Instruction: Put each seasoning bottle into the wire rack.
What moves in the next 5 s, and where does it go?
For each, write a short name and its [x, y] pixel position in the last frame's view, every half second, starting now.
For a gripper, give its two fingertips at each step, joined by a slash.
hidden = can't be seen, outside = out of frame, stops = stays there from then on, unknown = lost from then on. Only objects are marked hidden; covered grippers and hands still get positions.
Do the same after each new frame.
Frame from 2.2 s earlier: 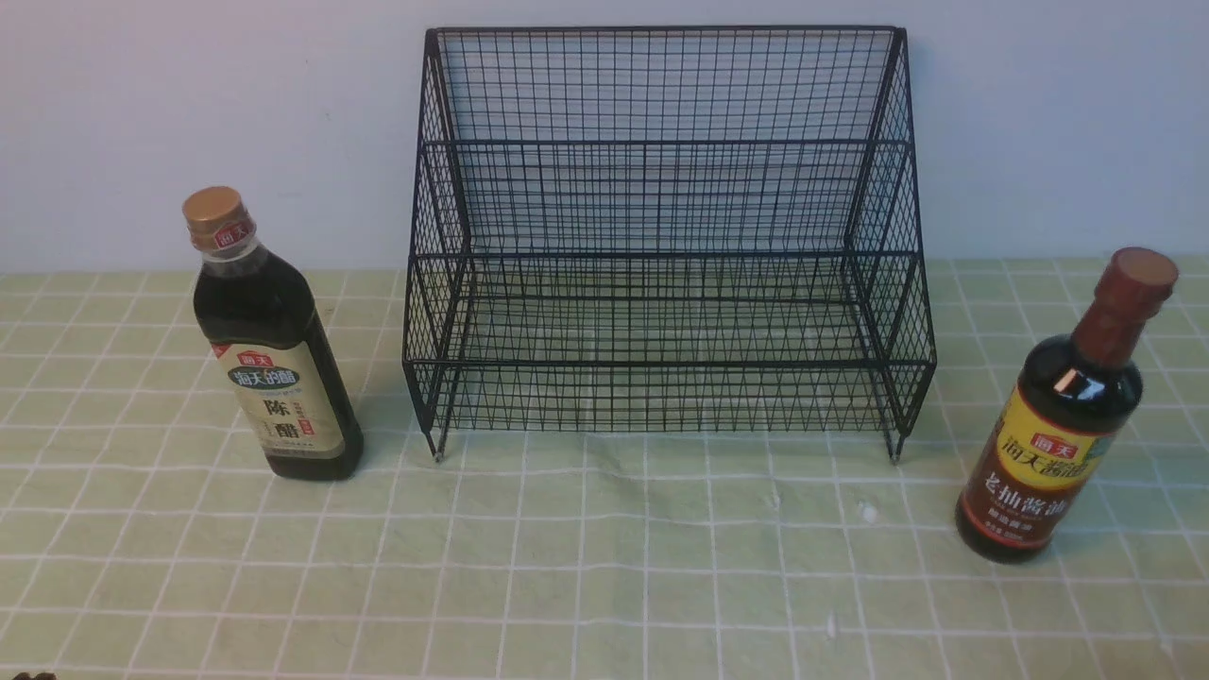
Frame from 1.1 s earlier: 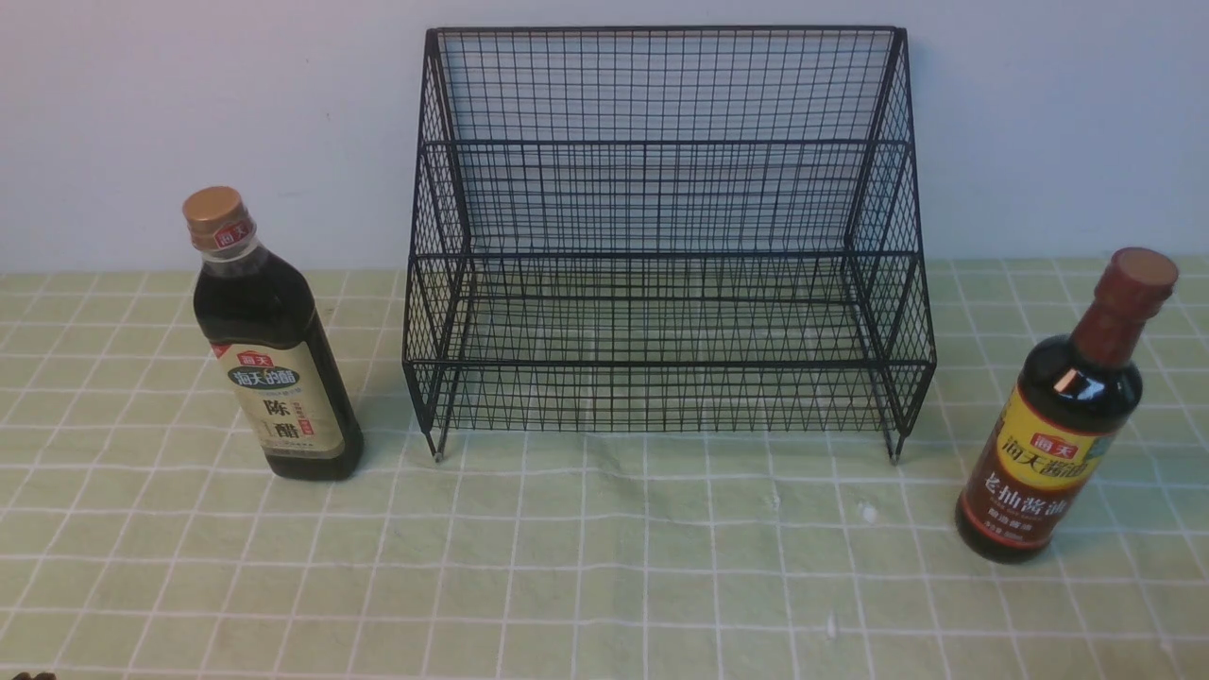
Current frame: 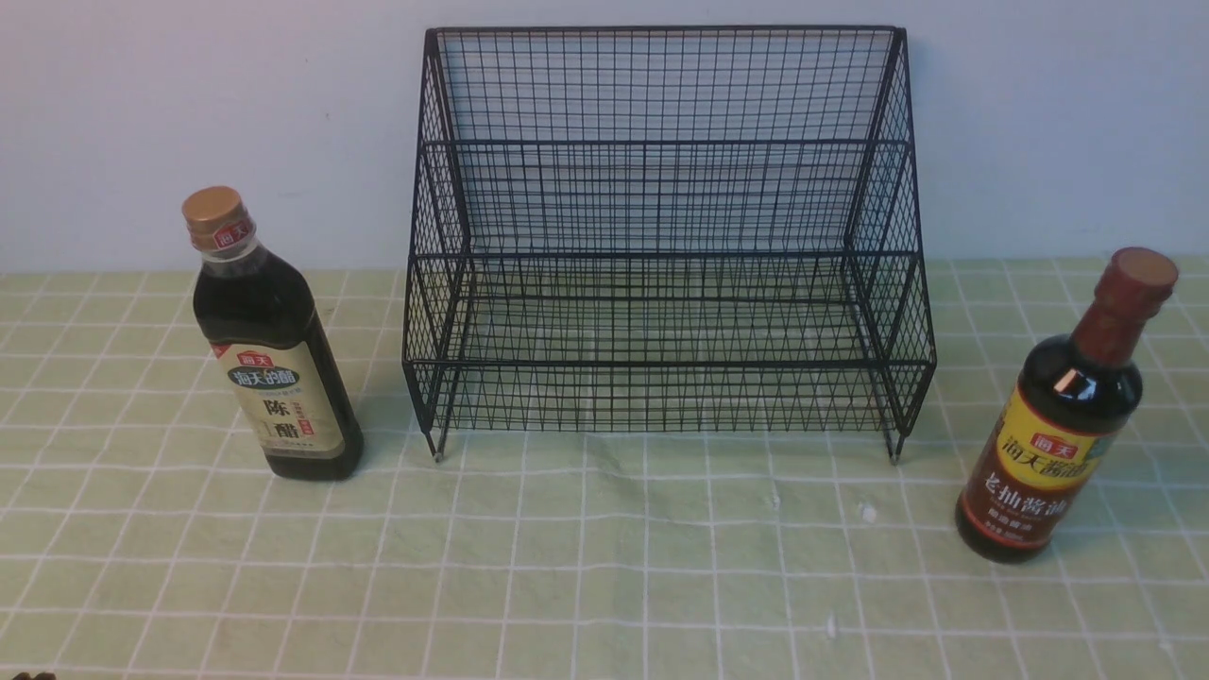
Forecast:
soy sauce bottle with yellow and brown label: [1058, 416] [1058, 416] [1058, 416] [1058, 416] [1058, 416] [1046, 328] [1025, 181] [990, 77] [897, 142] [852, 190] [843, 212]
robot's right gripper: outside outside [1148, 163]/outside [1075, 235]/[1172, 228] [1062, 301]/[1156, 292] [1088, 313]/[1137, 307] [1164, 44]/outside outside outside [830, 102]/[869, 95] [839, 92]/[901, 81]

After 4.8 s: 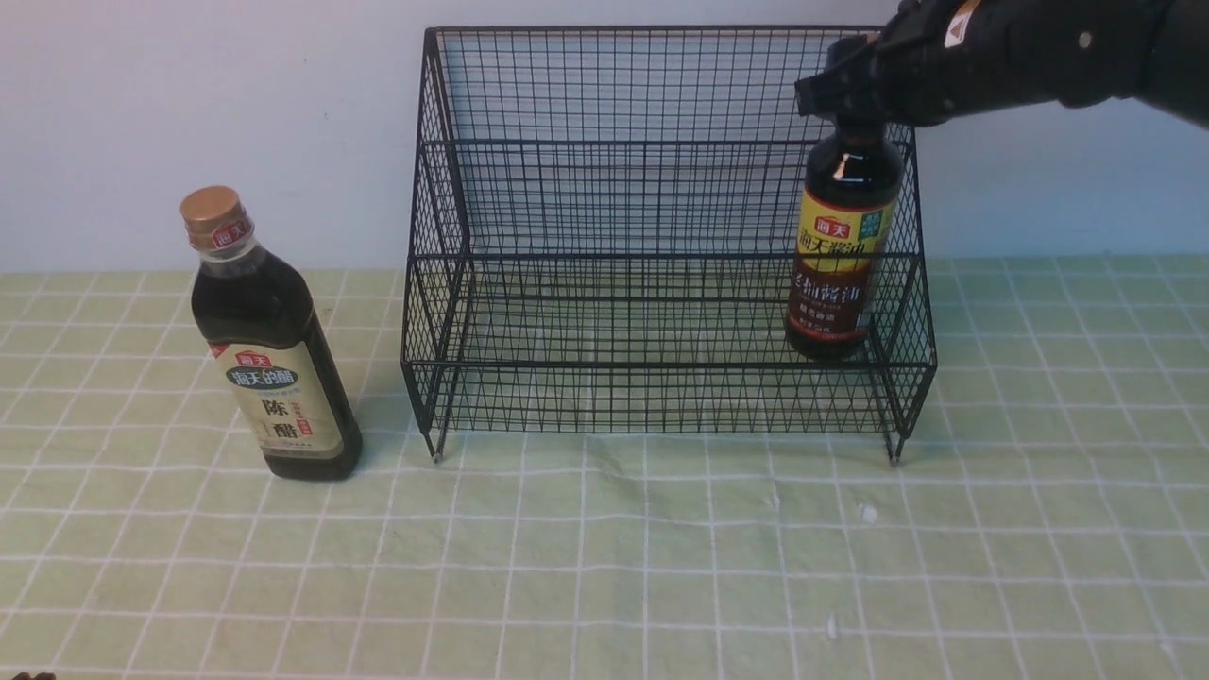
robot's right gripper: [823, 105]/[879, 95] outside outside outside outside outside outside stops

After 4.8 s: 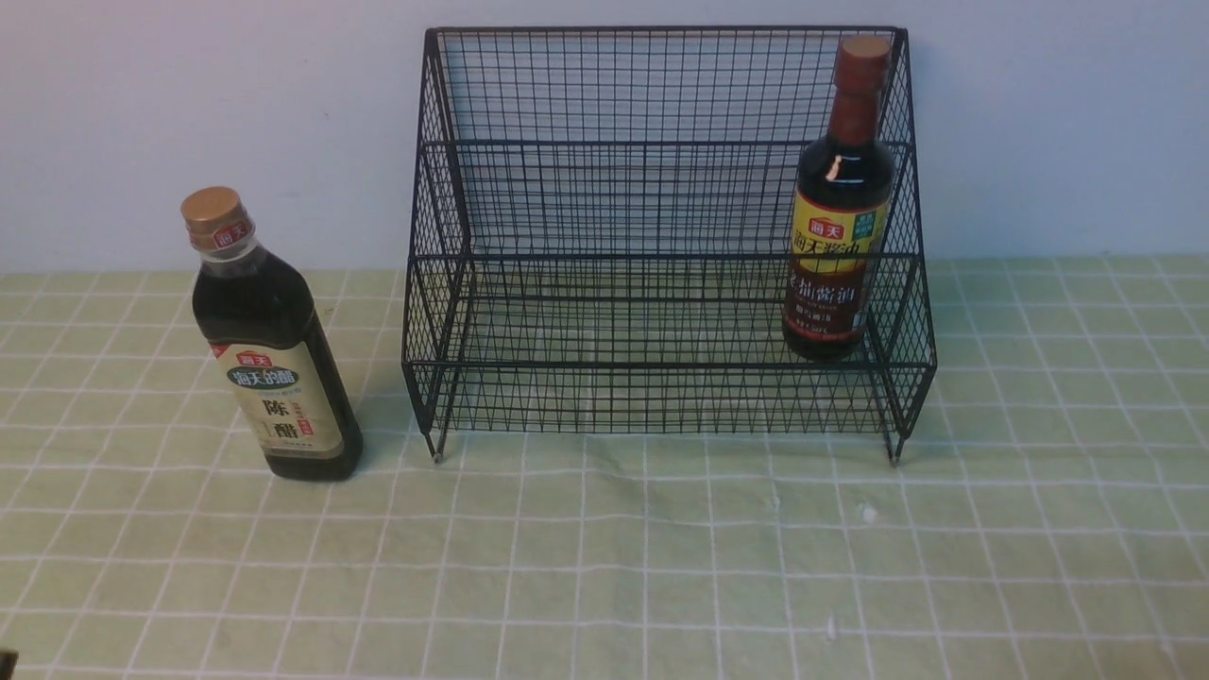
vinegar bottle with beige label: [272, 346] [272, 346] [272, 346] [254, 345] [238, 300] [268, 127] [426, 142] [459, 209] [486, 263] stops
robot's left gripper: outside [42, 178]/[101, 180] [158, 157]/[259, 159] [239, 215]/[287, 215] [158, 128]/[213, 129] outside outside [485, 80]/[531, 85] [490, 119]/[535, 125] [451, 101]/[523, 117] [397, 61]/[446, 73]

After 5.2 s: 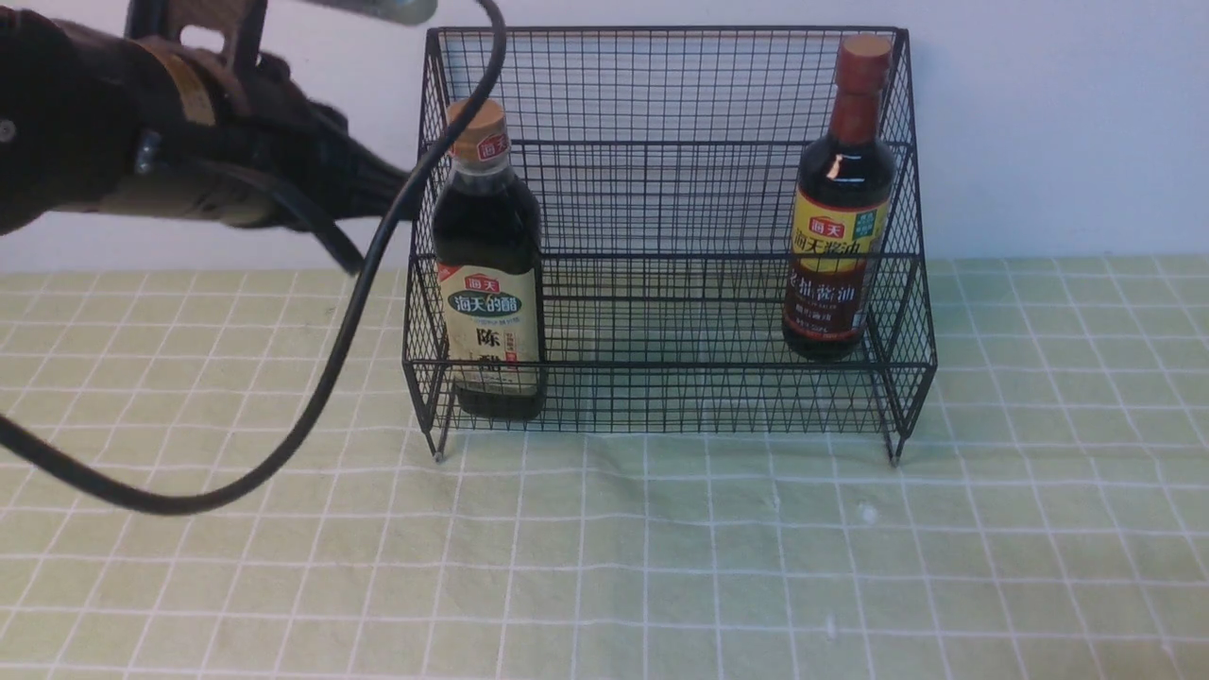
robot's left gripper: [360, 189]/[364, 190] [514, 349]/[514, 349] [549, 344]/[549, 344] [529, 318]/[529, 318] [491, 358]/[491, 358] [301, 217]/[301, 217] outside outside [21, 665]/[21, 665] outside outside

